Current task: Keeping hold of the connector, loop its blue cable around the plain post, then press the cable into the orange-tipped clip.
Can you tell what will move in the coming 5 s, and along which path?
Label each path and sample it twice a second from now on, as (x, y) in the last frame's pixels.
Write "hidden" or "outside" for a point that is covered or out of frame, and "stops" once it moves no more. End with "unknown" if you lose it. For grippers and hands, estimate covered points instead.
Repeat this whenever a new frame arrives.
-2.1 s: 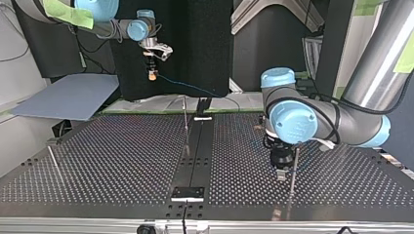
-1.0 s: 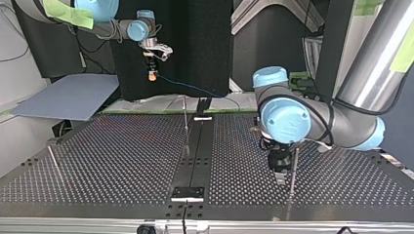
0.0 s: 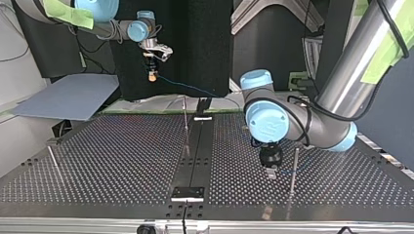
robot's left gripper: (275, 172) (274, 171) (270, 164) (266, 156) (261, 149) (257, 146) (254, 140) (249, 129) (247, 123) (239, 116) (233, 113)

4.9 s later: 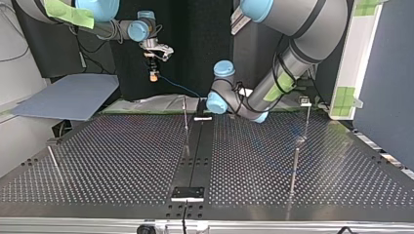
robot's left gripper: (235, 114) (227, 106) (221, 103) (215, 101) (214, 106) (213, 104) (208, 105) (212, 106) (213, 105) (216, 103) (210, 103)

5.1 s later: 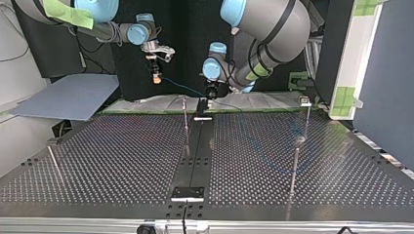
robot's right gripper: (158, 79) (159, 80) (159, 80) (158, 80) (155, 83) (154, 85) (149, 90) (145, 90) (143, 93) stops

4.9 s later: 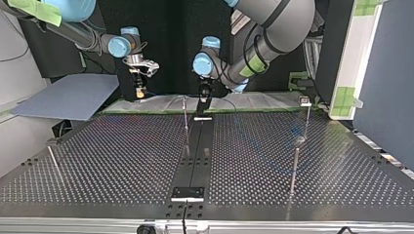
robot's left gripper: (204, 101) (203, 105) (200, 106) (200, 110) (202, 114) (204, 121) (205, 125) (206, 126) stops
robot's right gripper: (142, 93) (139, 94) (138, 96) (137, 101) (135, 105) (133, 113) (131, 116) (132, 116) (130, 121) stops

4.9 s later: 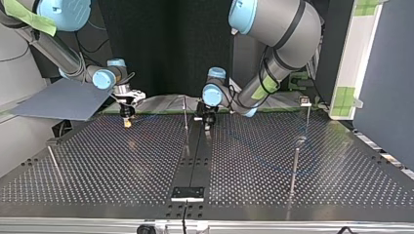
robot's left gripper: (207, 129) (209, 125) (206, 120) (202, 115) (198, 111) (198, 101) (193, 98) stops

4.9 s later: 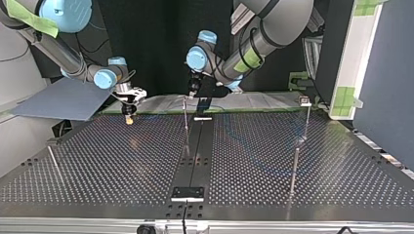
robot's left gripper: (192, 96) (194, 96) (202, 97) (212, 95) (209, 90) (209, 79) (220, 67) (227, 58) (229, 59) stops

